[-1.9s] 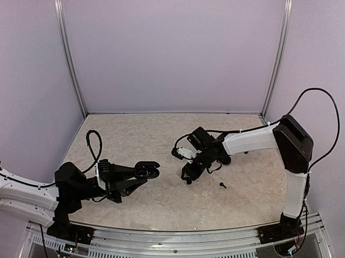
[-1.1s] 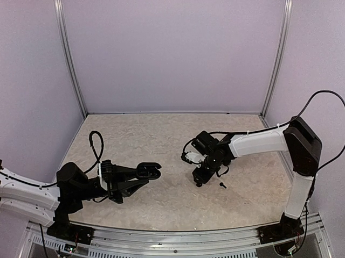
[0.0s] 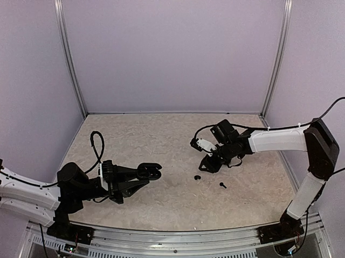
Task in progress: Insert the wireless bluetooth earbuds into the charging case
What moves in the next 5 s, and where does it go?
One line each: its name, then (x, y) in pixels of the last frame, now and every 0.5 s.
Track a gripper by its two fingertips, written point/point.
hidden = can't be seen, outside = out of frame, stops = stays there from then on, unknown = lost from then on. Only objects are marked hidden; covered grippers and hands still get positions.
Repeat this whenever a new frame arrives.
black clip earbud: (197, 177) (197, 177) (197, 177) (197, 178) (197, 175) (197, 167) (182, 153) (164, 152) (155, 149) hidden hidden
oval black charging case: (149, 171) (150, 171) (149, 171) (149, 171) (149, 171) (148, 170) (146, 165) (144, 160) (142, 157) (141, 153) (141, 151)
robot's left gripper: (146, 172)/(148, 180) (146, 172)/(148, 180) (146, 172)/(148, 180) (146, 172)/(148, 180) (146, 171)/(148, 179) (145, 171)/(147, 179) (143, 166)/(145, 173) (141, 161)/(143, 169) (140, 158)/(141, 165) (139, 154)/(141, 161) (139, 153)/(141, 159)
robot's right gripper: (200, 169)/(204, 163) (197, 173)/(200, 167) (196, 176)/(199, 171) (196, 177)/(198, 174) (197, 178)/(197, 177) (197, 163)/(197, 163) (185, 144)/(185, 144) (163, 148)/(163, 148) (154, 146)/(154, 146) (150, 148)/(150, 148) (148, 148)/(148, 148)

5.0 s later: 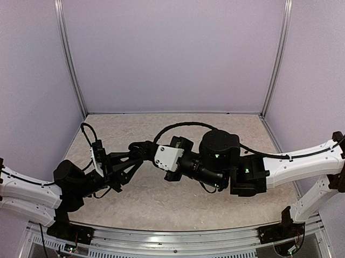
oval black charging case: (141, 151) (142, 152) (141, 151) (142, 154) (146, 158) (148, 160) stops
robot's left gripper: (139, 153)/(141, 159) (139, 154)/(141, 160) (138, 153)/(141, 159) (139, 156)/(141, 162) (143, 159)/(144, 166) (146, 161)/(147, 169) (146, 162)/(147, 169) (148, 163)/(149, 171) (147, 163)/(149, 171) (147, 163)/(148, 170) (146, 160)/(148, 168)
robot's right gripper: (148, 148)/(148, 148) (148, 152)/(148, 151) (150, 163)/(152, 155) (159, 166)/(169, 132) (164, 164)/(171, 132) (155, 159)/(163, 129) (151, 157)/(161, 130) (151, 161)/(160, 135) (153, 166)/(158, 138) (152, 171)/(155, 146) (153, 176)/(153, 156)

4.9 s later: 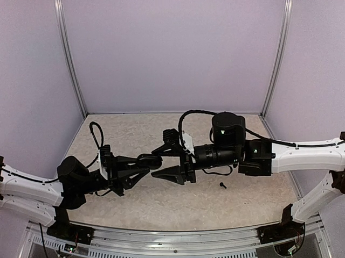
oval black charging case: (149, 161) (148, 162) (149, 163) (150, 163) (165, 136) (161, 135) (160, 143) (162, 146) stops
robot's left gripper: (146, 161)/(148, 168) (146, 160)/(147, 167) (147, 162)/(148, 170) (147, 161)/(148, 168) (126, 136)/(138, 159) (121, 132)/(139, 138) (122, 136)/(140, 135) (123, 136)/(141, 137) (127, 136)/(145, 141) (133, 136)/(151, 144) (133, 136)/(151, 144)
robot's right gripper: (152, 175)/(153, 155) (156, 171)/(156, 154) (158, 169)/(158, 157) (156, 168)/(156, 161) (172, 136)/(174, 133) (163, 137)/(165, 136) (163, 146)/(165, 145) (165, 147)/(171, 146) (194, 143)/(204, 138) (214, 154)/(229, 149) (219, 163)/(233, 159)

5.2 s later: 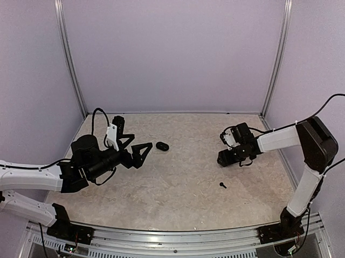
round black charging case: (223, 160) (207, 164) (172, 204) (173, 207) (173, 207) (173, 207) (173, 207) (173, 207) (173, 207) (173, 191) (174, 178)
robot's left gripper: (133, 136)/(151, 145) (132, 134)/(149, 142) (119, 140)/(135, 142) (121, 154)/(135, 156) (140, 177)/(152, 187) (160, 199)/(166, 215) (167, 203)/(171, 218) (171, 203)/(174, 216) (171, 202)/(174, 214) (170, 191)/(175, 202) (172, 167)/(180, 178)
robot's right gripper: (218, 161)/(229, 158) (202, 166)/(208, 161) (169, 210)/(169, 199) (177, 216)/(176, 195) (189, 185)/(197, 163) (197, 169)/(209, 152) (194, 171)/(205, 159) (192, 178)/(201, 167) (194, 179)/(200, 170) (194, 176)/(200, 171) (186, 168)/(190, 166)

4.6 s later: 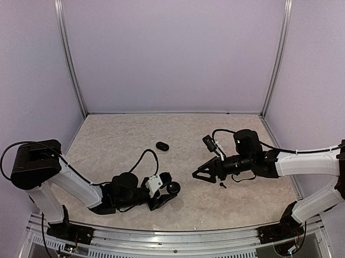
round black charging case: (173, 188) (174, 175) (175, 169) (174, 168) (173, 163) (172, 172) (168, 184) stops
robot's left gripper: (170, 184)/(176, 195) (172, 167)/(180, 178) (170, 164)/(179, 176) (170, 164)/(179, 176) (160, 161)/(171, 180) (154, 170)/(158, 185) (161, 184)/(163, 196) (165, 186)/(166, 196) (167, 187)/(168, 196) stops
robot's right gripper: (193, 174)/(199, 170) (184, 168)/(187, 166) (178, 172)/(181, 171) (177, 170)/(178, 169) (175, 164)/(176, 161) (175, 172)/(174, 168) (171, 185)/(171, 181) (170, 189)/(169, 185) (169, 189)/(168, 185) (168, 189)/(167, 182) (171, 172)/(170, 163)

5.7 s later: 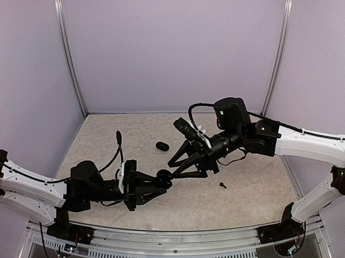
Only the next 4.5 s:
round black charging case: (163, 180) (162, 174) (161, 174) (162, 172) (163, 176) (164, 175) (163, 175) (163, 174) (162, 177) (162, 181)
robot's left gripper: (165, 182)/(165, 189) (164, 177)/(165, 184) (163, 176)/(164, 183) (163, 174)/(166, 188) (164, 174)/(167, 187) (165, 176)/(167, 185) (165, 177)/(167, 184) (164, 176)/(166, 182) (164, 179)/(166, 187) (164, 183)/(165, 191)
robot's right gripper: (174, 176)/(169, 166) (166, 175)/(164, 168) (165, 172)/(164, 168) (165, 169)/(165, 166) (165, 172)/(165, 169) (166, 172)/(166, 169) (165, 172)/(165, 169) (168, 175)/(167, 156) (195, 154)/(201, 145) (208, 181)/(215, 174)

